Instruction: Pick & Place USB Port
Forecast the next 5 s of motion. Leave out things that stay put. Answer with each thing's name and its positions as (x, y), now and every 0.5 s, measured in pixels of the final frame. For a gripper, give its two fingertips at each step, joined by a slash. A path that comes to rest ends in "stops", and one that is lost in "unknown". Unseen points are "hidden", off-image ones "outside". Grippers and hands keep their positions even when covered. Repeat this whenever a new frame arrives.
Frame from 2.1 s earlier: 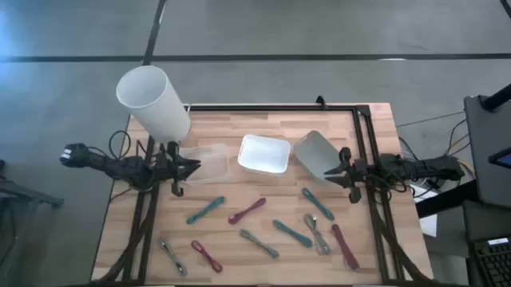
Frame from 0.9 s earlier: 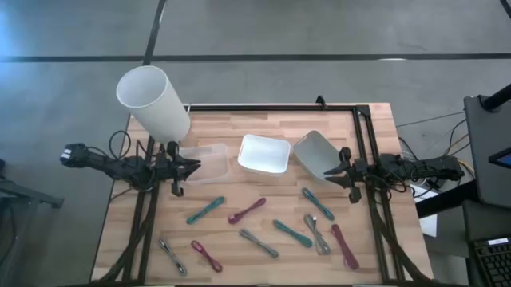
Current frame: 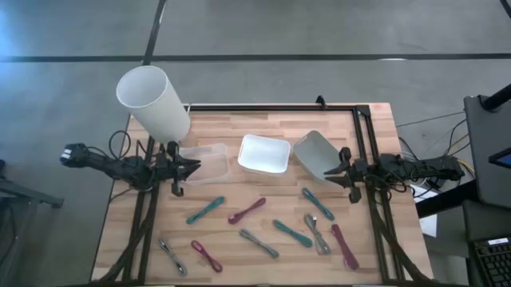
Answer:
robot's left gripper: (203, 164)/(203, 167) (203, 164)/(203, 167) (203, 164)/(203, 167) (203, 164)/(203, 167) (202, 163)/(203, 166) (200, 155)/(201, 162) (215, 159)/(216, 169) (227, 185)/(228, 193) (228, 202)/(230, 210) (238, 210)/(240, 217) (239, 210)/(241, 218)
robot's right gripper: (325, 178)/(324, 175) (325, 178)/(324, 174) (325, 178)/(324, 175) (325, 178)/(324, 173) (326, 175)/(326, 172) (329, 171)/(328, 165) (314, 174)/(313, 165) (302, 179)/(301, 171) stops

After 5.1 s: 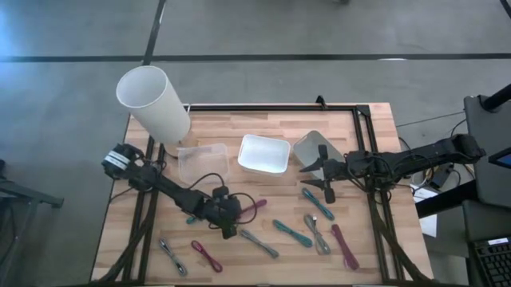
magenta coiled USB cable: (248, 210) (243, 203) (230, 187) (209, 173) (199, 168) hidden (204, 164) stops
robot's left gripper: (239, 211)/(240, 218) (241, 211)/(241, 213) (221, 187)/(221, 188) (193, 169)/(194, 170) (195, 169)/(196, 170) (197, 166)/(197, 167) (197, 165)/(198, 168) (198, 165)/(200, 170) (212, 159)/(214, 164) (226, 182)/(227, 188) (220, 229)/(218, 236)

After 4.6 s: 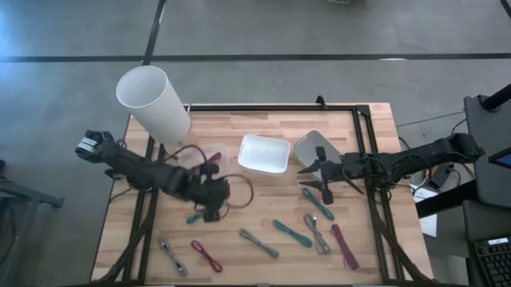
magenta coiled USB cable: (207, 256) (207, 256) (207, 256) (207, 256) (209, 254) (217, 234) (222, 196) (212, 175) (203, 165) stops
robot's left gripper: (226, 191)/(226, 197) (217, 237)/(216, 243) (209, 251)/(206, 257) (209, 256)/(206, 262) (208, 256)/(206, 259) (223, 237)/(223, 238) (223, 196)/(223, 197) (212, 166)/(212, 168) (201, 165)/(202, 166) (209, 168)/(209, 169) (205, 169)/(205, 170)

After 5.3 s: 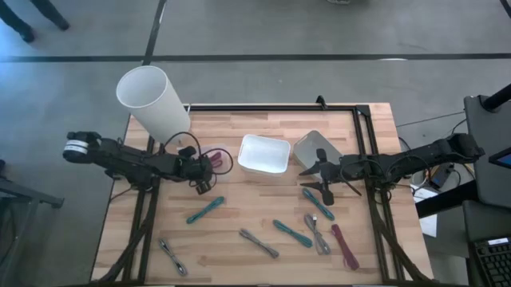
magenta coiled USB cable: (345, 247) (345, 247) (345, 247) (345, 247) (345, 247) (345, 248) (344, 250) (344, 251) (343, 250) (335, 236) (316, 209)
robot's left gripper: (205, 167)/(207, 170) (209, 164)/(211, 169) (223, 154)/(225, 159) (233, 150)/(236, 155) (233, 151)/(235, 156) (232, 152)/(234, 157) (232, 152)/(235, 157) (232, 152)/(235, 157) (232, 152)/(235, 157) (233, 152)/(236, 157) (252, 158)/(254, 163)
robot's right gripper: (300, 184)/(299, 176) (300, 184)/(299, 176) (300, 187)/(300, 180) (307, 199)/(306, 191) (328, 228)/(330, 222) (341, 243)/(345, 237) (344, 250)/(348, 244) (339, 248)/(343, 244) (340, 246)/(341, 244) (323, 228)/(324, 228) (312, 174)/(312, 173)

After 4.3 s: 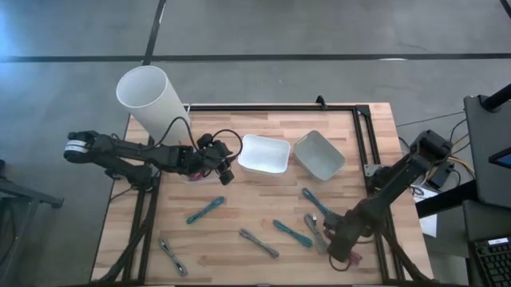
magenta coiled USB cable: (343, 246) (323, 220) (304, 193) (288, 172) (284, 171) (283, 170) (283, 169) (281, 170) (280, 171) (274, 168) (239, 160)
robot's left gripper: (232, 152)/(235, 157) (246, 158)/(248, 163) (262, 162)/(264, 167) (280, 168)/(281, 174) (281, 168)/(282, 174) (282, 167)/(283, 172) (283, 167)/(283, 171) (282, 170)/(282, 171) (282, 171)/(282, 171) (275, 171)/(275, 172) (238, 161)/(238, 162)
robot's right gripper: (337, 244)/(337, 243) (312, 185)/(313, 184) (303, 173)/(304, 172) (288, 174)/(288, 173) (285, 171)/(285, 170) (284, 170)/(284, 170) (282, 169)/(283, 168) (281, 170)/(281, 169) (280, 174)/(281, 169) (283, 177)/(285, 169) (284, 177)/(286, 169)

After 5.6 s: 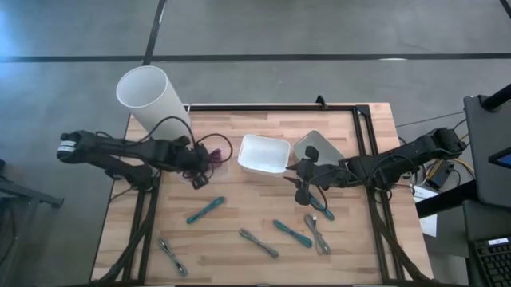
robot's left gripper: (202, 161)/(202, 162) (198, 168)/(199, 169) (198, 167)/(199, 171) (203, 162)/(206, 166) (217, 153)/(220, 157) (220, 156)/(222, 161) stops
robot's right gripper: (284, 177)/(286, 170) (284, 177)/(286, 170) (284, 176)/(286, 170) (284, 176)/(286, 170) (286, 187)/(287, 178) (300, 195)/(302, 187) (305, 199)/(307, 191) (314, 202)/(318, 195) (320, 211)/(325, 205) (321, 211)/(324, 207) (314, 211)/(314, 211)

